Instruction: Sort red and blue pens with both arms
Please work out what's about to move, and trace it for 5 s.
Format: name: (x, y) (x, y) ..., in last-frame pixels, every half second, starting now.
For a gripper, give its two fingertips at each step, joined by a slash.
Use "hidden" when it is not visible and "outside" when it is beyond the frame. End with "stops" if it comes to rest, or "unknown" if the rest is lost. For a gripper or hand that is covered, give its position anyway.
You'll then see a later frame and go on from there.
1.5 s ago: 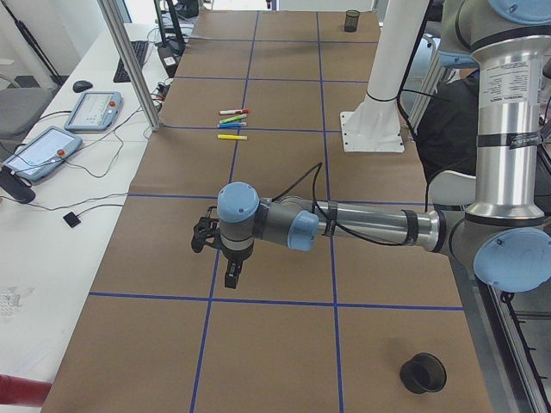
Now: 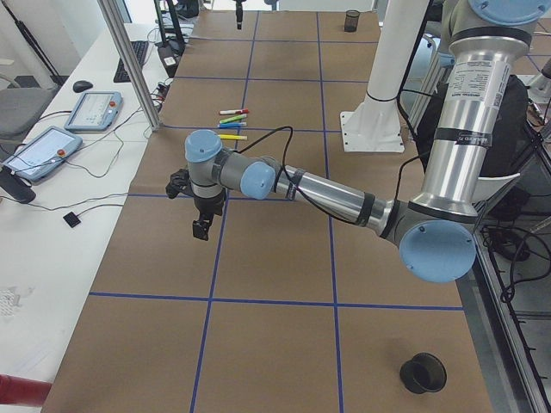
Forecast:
blue marker: (232, 125) (232, 125) (232, 125) (232, 125) (232, 125) (232, 125) (232, 125) (232, 124) (231, 124) (229, 122) (220, 99)
robot's left gripper: (205, 239)/(218, 216) (206, 238)/(219, 216) (206, 242)/(219, 220) (207, 245)/(219, 222) (207, 247)/(220, 224) (207, 247)/(220, 224) (208, 248)/(220, 225) (208, 248)/(221, 225) (209, 249)/(221, 226) (209, 248)/(221, 225) (201, 225)/(212, 203)
robot's right gripper: (240, 31)/(239, 24) (229, 56)/(228, 49) (230, 86)/(229, 76) (231, 109)/(230, 98) (235, 121)/(234, 111) (238, 125)/(237, 116) (240, 126)/(240, 121) (242, 127)/(241, 122) (242, 126)/(241, 124) (240, 125)/(239, 123) (232, 107)/(232, 105)

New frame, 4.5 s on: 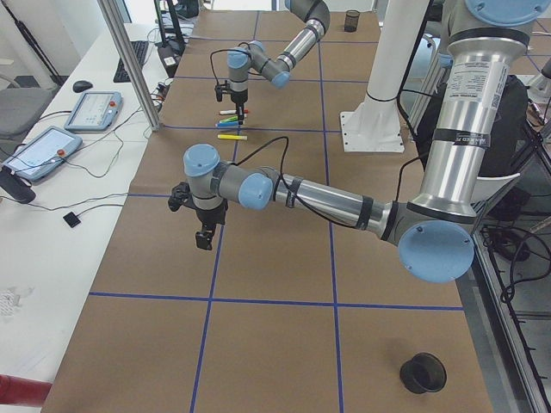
blue marker: (230, 124) (221, 101) (214, 79) (219, 62) (224, 46) (227, 36) stops
robot's left gripper: (209, 248)/(221, 225) (201, 229)/(212, 207) (214, 175)/(221, 156) (225, 138)/(230, 122) (233, 114)/(237, 100) (238, 99)/(242, 87) (238, 101)/(241, 90) (241, 104)/(243, 95) (243, 107)/(245, 99) (242, 110)/(245, 103) (242, 112)/(244, 104)
robot's right gripper: (240, 125)/(240, 123) (233, 110)/(233, 108) (225, 80)/(225, 79) (233, 60)/(233, 59) (236, 43)/(237, 42) (237, 37)/(237, 35) stops

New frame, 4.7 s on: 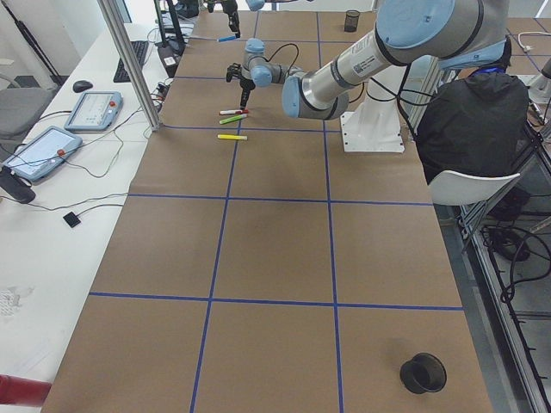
white marker with red cap: (234, 112) (234, 112) (234, 112) (234, 112) (234, 111) (233, 109) (231, 107) (225, 113) (214, 149) (222, 206) (230, 258)
blue marker: (229, 39) (229, 39) (229, 39) (229, 39) (229, 39) (229, 38) (230, 37) (232, 36) (241, 33) (254, 27) (265, 22)
robot's left gripper: (242, 111)/(245, 104) (242, 113)/(244, 106) (242, 115)/(244, 108) (243, 115)/(244, 110) (243, 115)/(245, 111) (244, 112)/(244, 110) (243, 100)/(243, 98) (237, 113)/(237, 111) (224, 146)/(223, 142) (230, 201)/(229, 196) (250, 266)/(250, 261)
robot's right gripper: (238, 39)/(239, 38) (238, 39)/(239, 38) (238, 40)/(239, 38) (239, 40)/(239, 38) (238, 40)/(239, 38) (238, 40)/(239, 38) (238, 39)/(239, 38) (241, 37)/(241, 35) (250, 35)/(250, 33) (264, 29)/(264, 28) (277, 23)/(277, 22)

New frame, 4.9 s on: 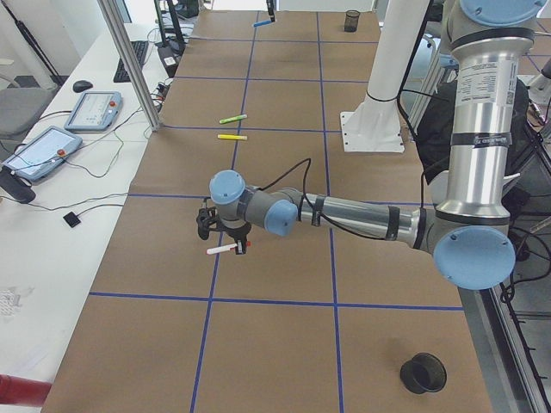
white marker with red cap: (228, 248) (236, 284) (244, 320) (267, 328) (293, 329) (319, 331) (359, 325) (391, 332) (420, 342) (434, 350) (438, 357)
blue marker: (263, 22) (269, 22) (275, 22) (286, 16) (298, 9) (311, 3) (319, 1) stops
robot's left gripper: (244, 250)/(244, 245) (256, 301)/(256, 295) (257, 322)/(257, 316) (295, 332)/(295, 327) (305, 331)/(304, 325) (336, 326)/(334, 320) (377, 315)/(373, 309) (423, 320)/(419, 314) (440, 328)/(434, 323) (455, 338)/(449, 333) (458, 349)/(452, 343)
robot's right gripper: (273, 24)/(273, 23) (282, 23)/(282, 21) (284, 22)/(284, 21) (291, 18)/(291, 17) (306, 5)/(306, 4) outside outside stops

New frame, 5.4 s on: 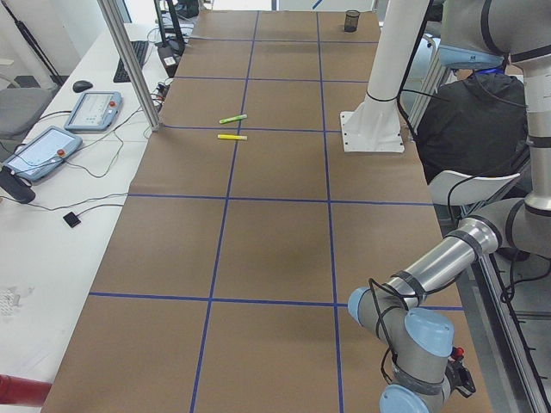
white marker with red cap: (441, 363) (435, 367) (430, 372) stops
blue marker: (319, 3) (319, 2) (319, 1) hidden hidden hidden hidden hidden (355, 6) (356, 13) (356, 16)
robot's left gripper: (460, 357)/(454, 351) (459, 368)/(453, 361) (454, 383)/(429, 355) (399, 393)/(374, 354) (332, 372)/(315, 330) (297, 333)/(289, 293) (278, 308)/(276, 269) (271, 300)/(270, 262) (270, 296)/(270, 258) stops
robot's right gripper: outside outside outside outside outside outside outside outside outside stops

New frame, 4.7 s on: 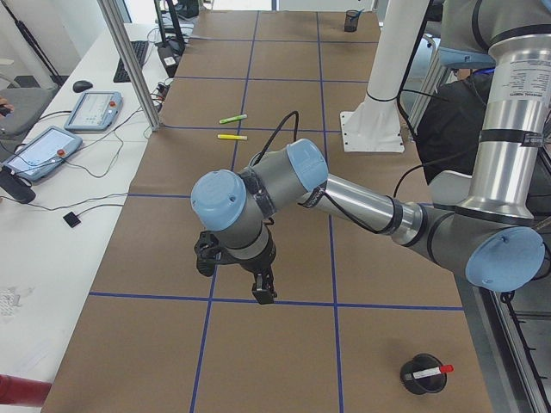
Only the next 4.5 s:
robot's left gripper: (272, 295)/(272, 257) (272, 295)/(272, 258) (256, 291)/(261, 255) (237, 281)/(246, 248) (217, 265)/(227, 235) (207, 260)/(217, 233) (215, 283)/(224, 256) (226, 305)/(235, 275) (231, 309)/(239, 279) (231, 308)/(239, 278)
robot's right gripper: (361, 2)/(362, 1) (351, 1)/outside outside (292, 1)/outside outside (250, 1)/outside (255, 7)/(257, 0) (260, 11)/(262, 4) (263, 11)/(266, 6) (266, 10)/(269, 5)

